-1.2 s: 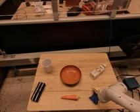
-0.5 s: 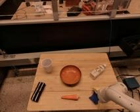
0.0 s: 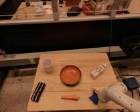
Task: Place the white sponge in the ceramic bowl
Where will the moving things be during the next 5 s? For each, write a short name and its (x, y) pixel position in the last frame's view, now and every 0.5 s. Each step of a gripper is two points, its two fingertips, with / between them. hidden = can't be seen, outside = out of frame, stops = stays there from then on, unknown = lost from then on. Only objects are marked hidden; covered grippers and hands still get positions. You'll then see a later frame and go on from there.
blue sponge: (95, 98) (95, 97) (95, 97) (95, 96) (95, 96) (95, 96) (95, 95) (95, 95) (94, 94) (92, 92) (90, 90)
robot's right gripper: (98, 107)/(93, 91) (97, 102)/(95, 96) (96, 100)/(95, 98) (96, 100)/(96, 98) (96, 100)/(96, 98) (97, 100)/(96, 98) (96, 98)/(95, 96) (96, 97)/(95, 95) (93, 93)/(92, 91) (90, 89)/(90, 88) (86, 86)/(85, 85)

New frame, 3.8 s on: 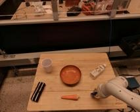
blue sponge: (95, 94) (93, 93) (91, 91) (89, 89) (87, 87) (84, 85) (82, 83) (80, 82) (78, 80) (75, 78) (73, 76)
robot's right gripper: (95, 95)/(94, 93) (92, 91)/(91, 90) (86, 87)/(86, 85) (83, 85)/(82, 83) (80, 82)/(79, 81) (78, 80)/(77, 78) (76, 78)/(76, 77) (75, 78)/(74, 76) (74, 78)/(73, 76) (73, 78)/(72, 76) (74, 80)/(71, 74)

